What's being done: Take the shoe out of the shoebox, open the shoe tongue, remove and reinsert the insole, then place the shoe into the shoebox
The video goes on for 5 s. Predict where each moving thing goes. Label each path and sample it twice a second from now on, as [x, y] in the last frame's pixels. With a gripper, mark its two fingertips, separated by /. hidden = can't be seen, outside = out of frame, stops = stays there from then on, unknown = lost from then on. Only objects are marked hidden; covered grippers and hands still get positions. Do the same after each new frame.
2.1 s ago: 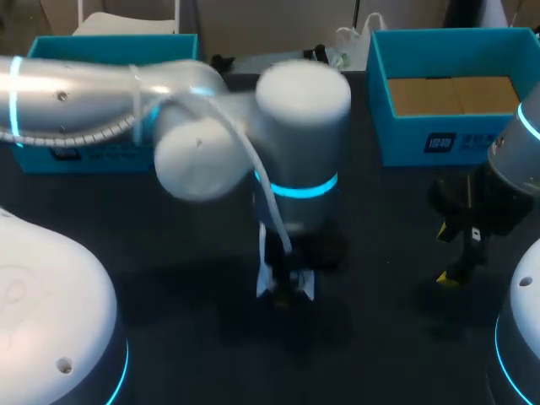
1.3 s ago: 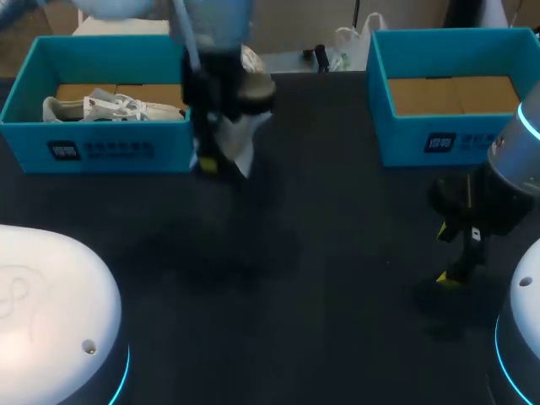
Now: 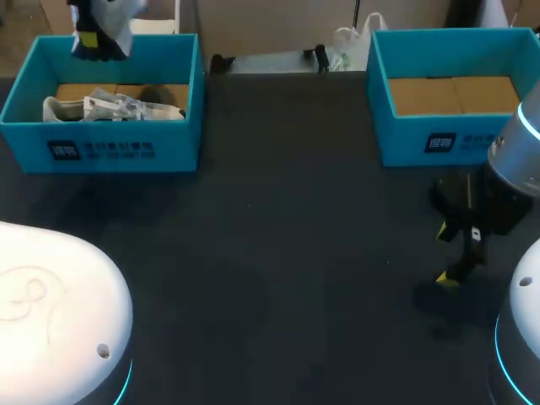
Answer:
beige and white sneaker: [112, 13] [112, 8] [80, 3] [81, 6] [82, 10] [84, 13] [87, 10] [89, 16] [98, 36] [106, 52] [111, 55]
robot's left gripper: [94, 41]/[92, 46] [98, 33]/[96, 37] [64, 18]/[63, 22] [45, 19]/[40, 22] [33, 22]/[27, 25] [22, 26]/[14, 27] [24, 21]/[16, 21] [24, 23]/[16, 22] [38, 45]/[30, 44] [43, 50]/[36, 49] [50, 51]/[43, 50]

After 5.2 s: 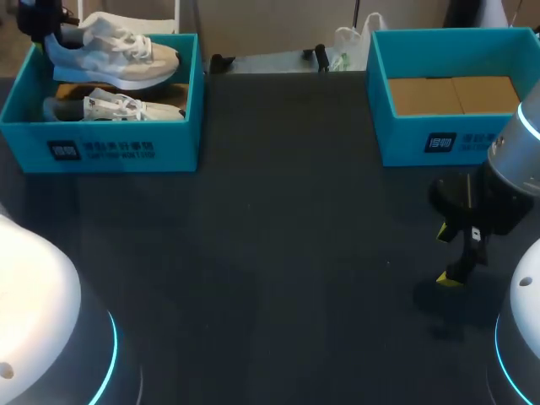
beige and white sneaker: [112, 57] [117, 68] [122, 76] [126, 81] stops
robot's left gripper: [52, 52]/[45, 51] [58, 63]/[51, 62] [65, 75]/[58, 73] [70, 79]/[64, 78] [74, 84]/[67, 83] [90, 75]/[55, 71] [83, 61]/[44, 59] [70, 68]/[29, 68] [66, 95]/[23, 94] [66, 107]/[24, 106] [70, 114]/[30, 114]

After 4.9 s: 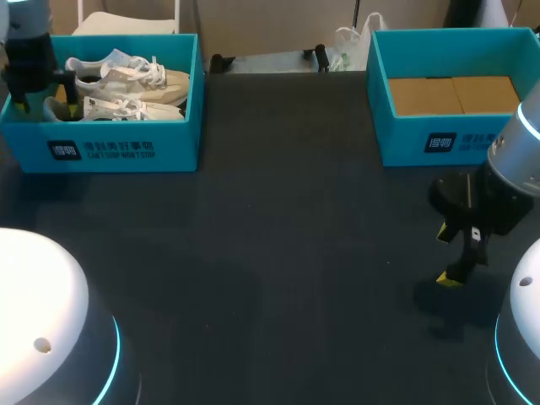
white sneaker with black logo: [114, 117] [114, 117] [114, 117] [114, 117] [109, 114] [99, 97] [86, 72] [84, 60] [86, 57] [124, 95] [164, 136]
robot's left gripper: [71, 113]/[30, 113] [69, 122]/[31, 121] [66, 129]/[39, 128] [55, 133]/[45, 133] [49, 130]/[41, 130] [41, 115]/[33, 115] [22, 83]/[12, 83] [8, 62]/outside [5, 65]/outside [36, 99]/[26, 98] [92, 156]/[82, 155]

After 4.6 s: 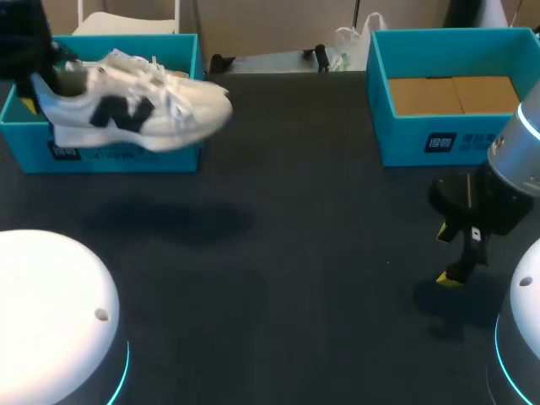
white sneaker with black logo: [133, 105] [171, 143] [209, 182] [247, 220] [281, 252] [299, 272] [306, 277] stops
robot's left gripper: [50, 111]/[40, 111] [102, 165]/[91, 164] [128, 182]/[118, 181] [164, 220]/[153, 219] [195, 236]/[185, 235] [215, 258]/[206, 257] [227, 265]/[218, 263] [234, 267]/[219, 265] [251, 257]/[204, 257] [220, 242]/[171, 258] [184, 233]/[143, 264]

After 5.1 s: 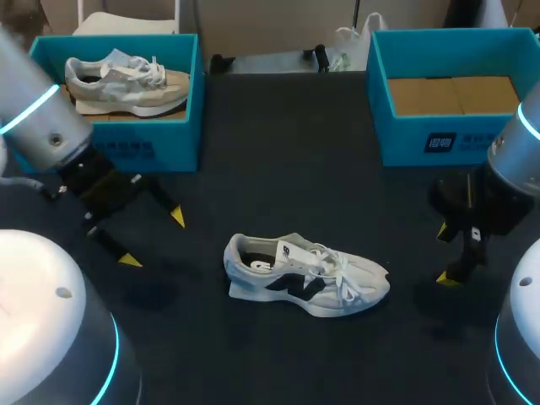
robot's left gripper: [180, 229]/[142, 263] [177, 238]/[154, 280] [170, 235]/[158, 275] [177, 245]/[167, 283] [200, 248]/[190, 285] [209, 250]/[201, 286] [226, 246]/[219, 283] [236, 248]/[229, 285] [246, 252]/[239, 289] [257, 253]/[249, 291] [265, 254]/[258, 292]

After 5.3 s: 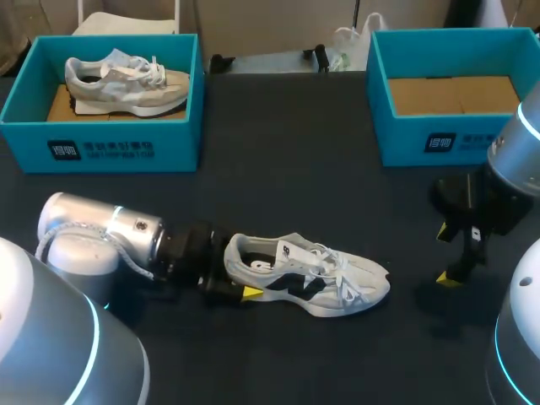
white sneaker with black logo: [306, 277] [302, 267] [299, 264] stops
robot's left gripper: [269, 256]/[262, 293] [264, 252]/[261, 287] [258, 252]/[258, 286] stops
robot's right gripper: [443, 283]/[443, 244] [443, 283]/[443, 244] [443, 283]/[443, 244] [443, 283]/[443, 244] [402, 267]/[424, 231] [374, 254]/[416, 233] [327, 248]/[381, 246] [291, 245]/[345, 242] [263, 248]/[313, 243] [255, 254]/[302, 245] [257, 254]/[302, 244]

